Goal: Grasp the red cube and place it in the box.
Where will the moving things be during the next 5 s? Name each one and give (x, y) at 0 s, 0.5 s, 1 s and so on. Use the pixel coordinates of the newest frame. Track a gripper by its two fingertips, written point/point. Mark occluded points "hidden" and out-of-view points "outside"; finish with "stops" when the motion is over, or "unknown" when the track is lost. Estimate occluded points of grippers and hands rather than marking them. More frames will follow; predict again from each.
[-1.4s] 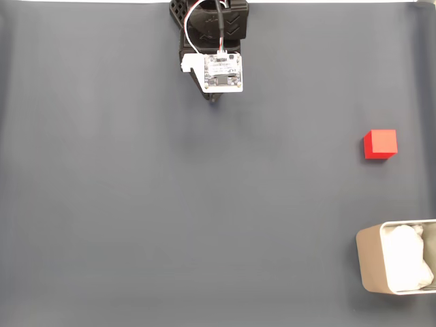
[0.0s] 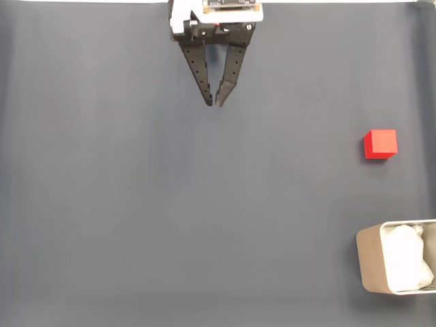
gripper: (243, 105)/(243, 105) (255, 130)/(255, 130) (322, 131)/(322, 131) (376, 103)/(383, 106) (386, 93)/(411, 102) (399, 105)/outside (395, 119)/outside (389, 138)/outside (383, 147)/(435, 174) (394, 153)/outside (408, 153)/outside

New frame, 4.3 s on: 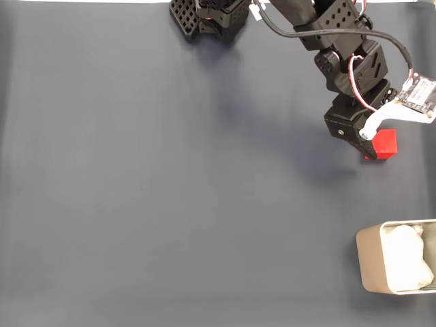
red cube: (380, 144) (380, 144) (380, 143) (378, 139) (378, 139) (377, 138) (377, 137) (376, 137) (375, 140) (373, 142) (385, 158)
gripper: (386, 150)/outside (406, 155)/outside (401, 150)/outside (389, 145)/outside (389, 142)/outside (387, 141)/outside (385, 140)/(435, 167) (385, 141)/(433, 163) (382, 146)/(404, 155) (382, 146)/(400, 153) (382, 142)/(399, 149)

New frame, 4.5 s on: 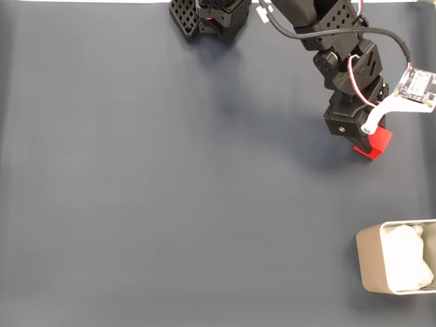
red cube: (373, 142) (385, 158) (397, 173) (409, 188) (416, 216) (424, 243) (423, 244) (421, 244) (416, 247) (394, 260) (394, 260)
gripper: (382, 146)/(400, 153) (382, 142)/(399, 149) (405, 157)/(422, 166) (416, 192)/(433, 202) outside outside (433, 251)/outside (433, 250)/outside (432, 251)/outside (435, 251)/outside (435, 251)/outside

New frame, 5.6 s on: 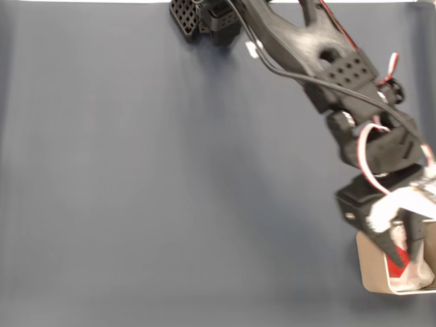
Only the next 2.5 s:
gripper: (427, 258)/(431, 261) (295, 216)/(295, 216) (245, 127)/(245, 127) (231, 98)/(231, 98) (227, 84)/(227, 86) (227, 84)/(227, 86)

